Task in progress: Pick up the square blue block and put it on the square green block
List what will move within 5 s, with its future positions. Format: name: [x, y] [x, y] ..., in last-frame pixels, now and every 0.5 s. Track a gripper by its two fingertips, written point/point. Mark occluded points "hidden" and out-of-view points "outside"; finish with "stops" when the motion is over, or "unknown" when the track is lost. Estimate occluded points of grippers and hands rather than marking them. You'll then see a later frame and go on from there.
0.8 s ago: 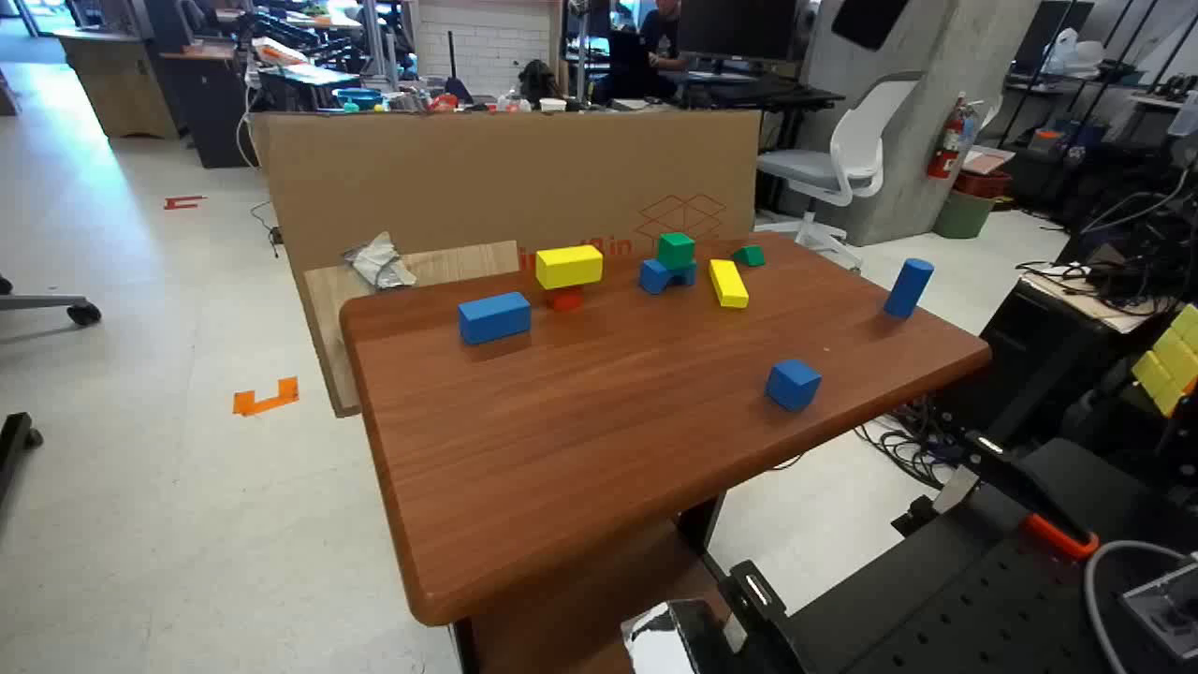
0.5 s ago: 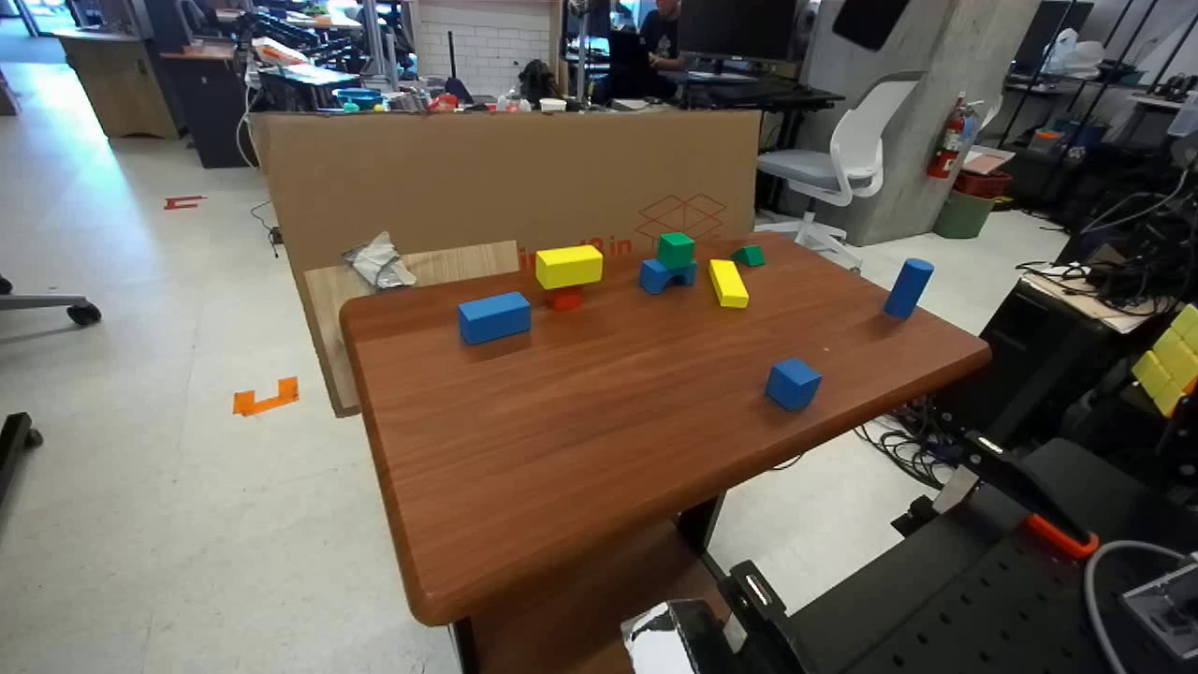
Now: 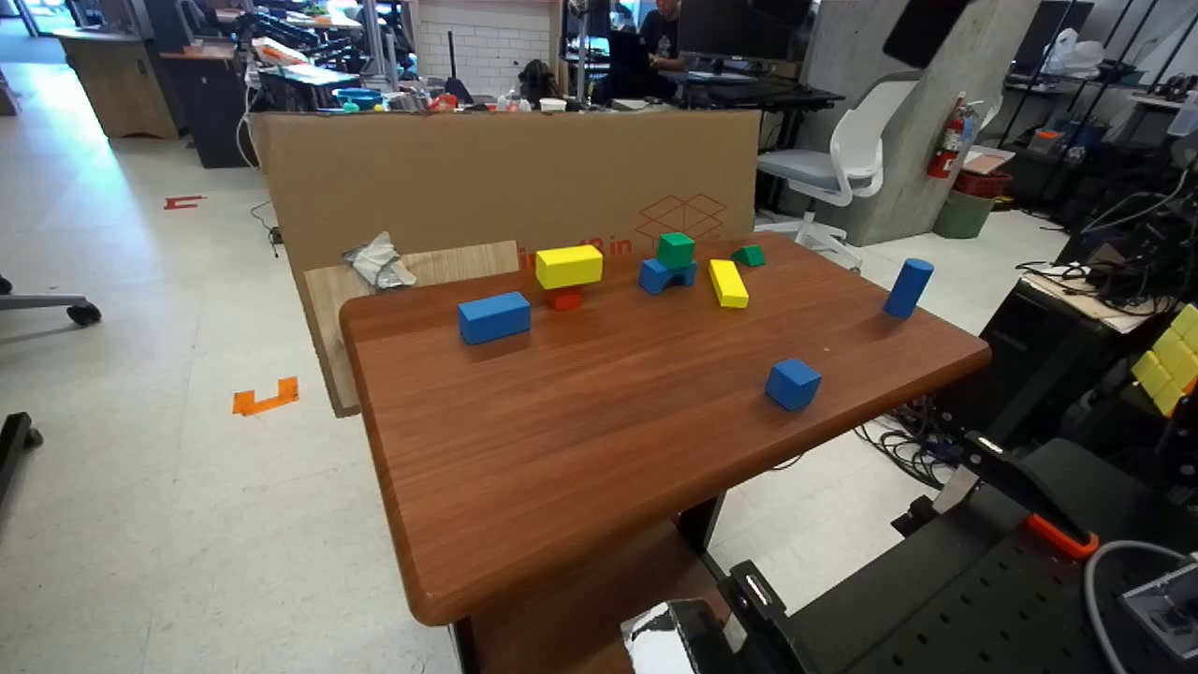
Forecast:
blue cube block: [794, 384] [794, 384] [794, 384] [794, 384] [794, 384] [794, 384] [794, 384] [789, 384] [773, 315] [761, 192] [740, 176]
robot gripper: [897, 56]/[917, 64] [867, 147]/[936, 144] [845, 236]/[931, 224] [822, 296]/[901, 279] [801, 338]/[877, 317] [786, 368]/[859, 344] [771, 385]/[830, 364] [769, 385]/[801, 371] [754, 315]/[788, 303] [740, 186]/[777, 180] [720, 171]/[755, 166]

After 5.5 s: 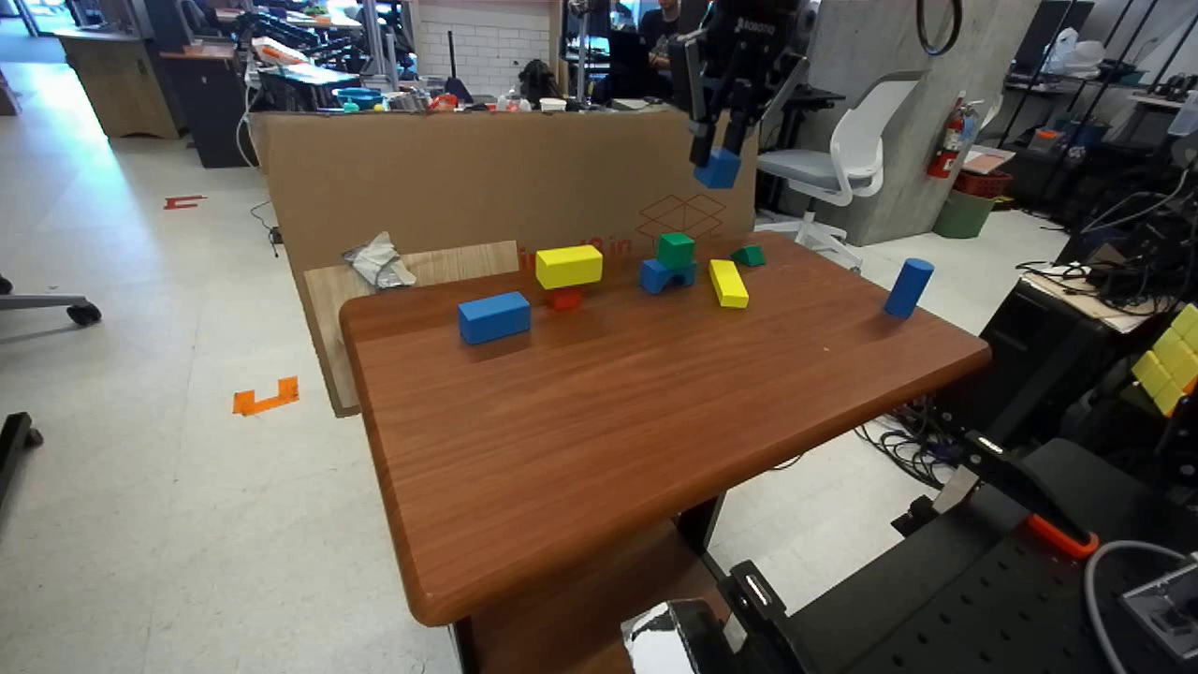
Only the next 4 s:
blue cube block: [717, 168] [704, 186] [692, 203] [687, 219] [681, 221] stops
robot gripper: [698, 163]/[730, 159] [686, 181]/[716, 176] [675, 199]/[703, 194] [670, 216]/[698, 210] [665, 219]/[693, 213] [661, 217]/[692, 212] [657, 216]/[691, 210] [651, 153]/[707, 148] [644, 80]/[726, 77]

